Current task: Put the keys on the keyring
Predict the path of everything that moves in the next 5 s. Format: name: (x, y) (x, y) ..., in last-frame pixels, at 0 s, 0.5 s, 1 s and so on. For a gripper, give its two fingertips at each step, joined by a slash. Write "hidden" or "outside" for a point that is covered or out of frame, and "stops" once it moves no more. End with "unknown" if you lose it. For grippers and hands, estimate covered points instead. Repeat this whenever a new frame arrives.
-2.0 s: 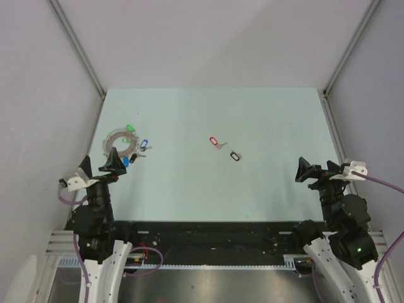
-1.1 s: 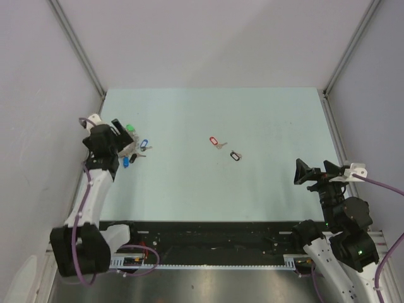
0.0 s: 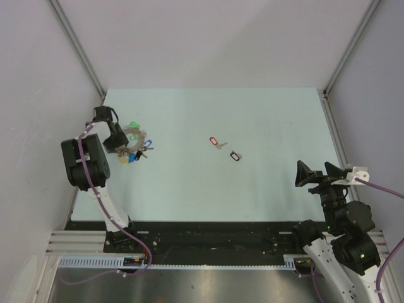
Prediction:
large metal keyring with tagged keys: (130, 140) (171, 151) (170, 152) (170, 152) (170, 151) (170, 148) (182, 154) (205, 177) (209, 181) (211, 183) (212, 184)
robot's left gripper: (118, 151)/(127, 146) (151, 155)/(162, 155) (146, 156)/(155, 150) (150, 157)/(154, 154) (153, 155)/(153, 155) (157, 141)/(157, 141) (185, 142)/(185, 142) (205, 163)/(205, 163) (210, 168)/(210, 168) (212, 169)/(212, 169) (213, 171)/(213, 171)
robot's right gripper: (299, 160)/(325, 161) (300, 160)/(326, 161) (300, 160)/(326, 161) (300, 160)/(325, 161) (299, 161)/(325, 161) (293, 161)/(319, 159) (255, 163)/(274, 155) (228, 176)/(239, 165) (219, 172)/(223, 164) (215, 174)/(216, 167) (212, 173)/(214, 167)

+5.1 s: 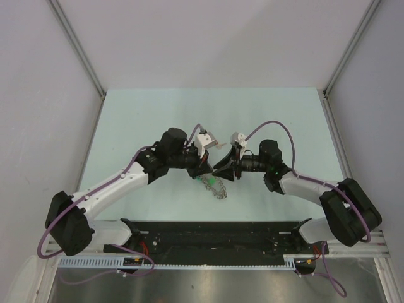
robot's left gripper: (213, 171)/(213, 171) (212, 170)/(214, 172) (197, 158)/(206, 168) (205, 167)/(209, 174) (213, 170)/(215, 175) (215, 171)/(216, 173) (216, 173)/(216, 173) (212, 169)/(212, 169) (208, 170)/(208, 170) (206, 172)/(206, 172) (205, 173)/(205, 173)
robot's right gripper: (212, 173)/(213, 167) (212, 173)/(212, 173) (215, 169)/(215, 169) (217, 168)/(217, 168) (217, 170)/(217, 170) (216, 170)/(216, 170) (217, 172)/(217, 172) (219, 176)/(220, 170) (217, 172)/(218, 159) (209, 174)/(208, 167) (205, 173)/(205, 172)

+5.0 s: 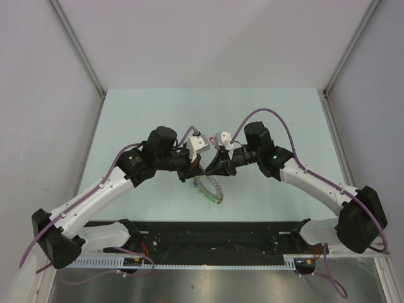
robot's left gripper: (205, 173)/(205, 173) (194, 162)/(199, 170) (197, 164)/(201, 172) (203, 165)/(205, 172) (207, 168)/(208, 171) (209, 171)/(209, 171) (206, 170)/(206, 170) (203, 172)/(203, 172) (203, 173)/(203, 173) (203, 174)/(203, 174) (199, 171)/(200, 173)
robot's right gripper: (205, 173)/(205, 171) (205, 171)/(205, 171) (209, 170)/(209, 170) (210, 168)/(210, 168) (210, 168)/(210, 168) (208, 169)/(208, 169) (211, 172)/(212, 164) (210, 172)/(212, 161) (203, 171)/(205, 166) (202, 170)/(203, 166) (202, 168)/(202, 168)

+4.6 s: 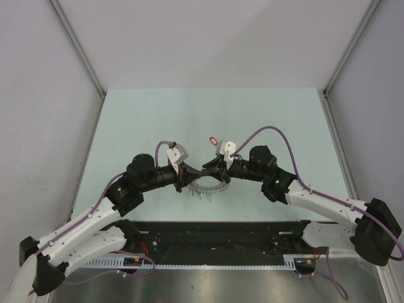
robot's left gripper: (203, 174)/(203, 174) (196, 166)/(198, 170) (195, 165)/(200, 172) (199, 167)/(204, 174) (196, 162)/(201, 167) (199, 164)/(204, 170) (200, 163)/(205, 169) (203, 164)/(205, 166) (203, 165)/(204, 166) (202, 166)/(202, 166) (200, 166)/(200, 166)
robot's right gripper: (201, 170)/(202, 167) (202, 168)/(202, 168) (205, 167)/(205, 167) (206, 167)/(206, 167) (207, 169)/(207, 169) (207, 169)/(207, 169) (207, 169)/(207, 169) (207, 169)/(207, 169) (207, 169)/(207, 169) (206, 168)/(206, 168) (207, 168)/(211, 160)

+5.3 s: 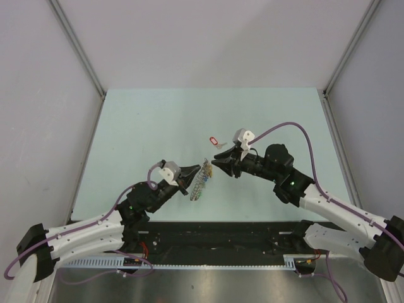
large metal keyring with tagged keys: (201, 181) (200, 183) (199, 181) (195, 180) stops
key with black tag: hidden hidden hidden hidden (236, 156) (238, 156) (245, 158) (251, 160) (244, 168) (236, 177) (235, 179)
robot's left gripper: (200, 166)/(200, 166) (199, 167)/(199, 167) (195, 165)/(195, 165) (189, 165)/(189, 165) (188, 164)/(188, 164) (188, 164)/(188, 164) stops
robot's right gripper: (212, 161)/(214, 157) (206, 165)/(207, 162) (220, 157)/(224, 153) (231, 156)/(237, 153) (237, 153)/(243, 152) (240, 159)/(244, 159) (241, 157)/(241, 157) (253, 154)/(253, 154) (249, 167)/(249, 167) (230, 172)/(231, 170) (233, 175)/(235, 173)

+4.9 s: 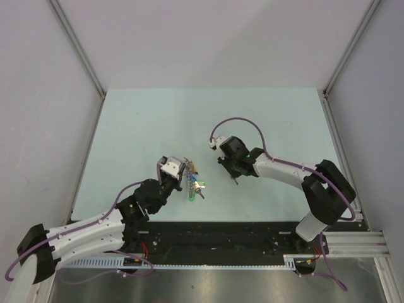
key with black tag: (235, 179) (235, 180) (235, 181) (235, 181) (252, 168) (252, 167) (230, 178) hidden hidden hidden hidden
robot's right gripper: (232, 172)/(234, 170) (229, 175)/(231, 172) (227, 175)/(229, 173) (230, 174)/(230, 174) (249, 157)/(249, 157) (259, 159)/(259, 159) (235, 175)/(235, 175) (248, 163)/(248, 163) (269, 155)/(269, 155) (250, 171)/(250, 171) (243, 181)/(245, 181)

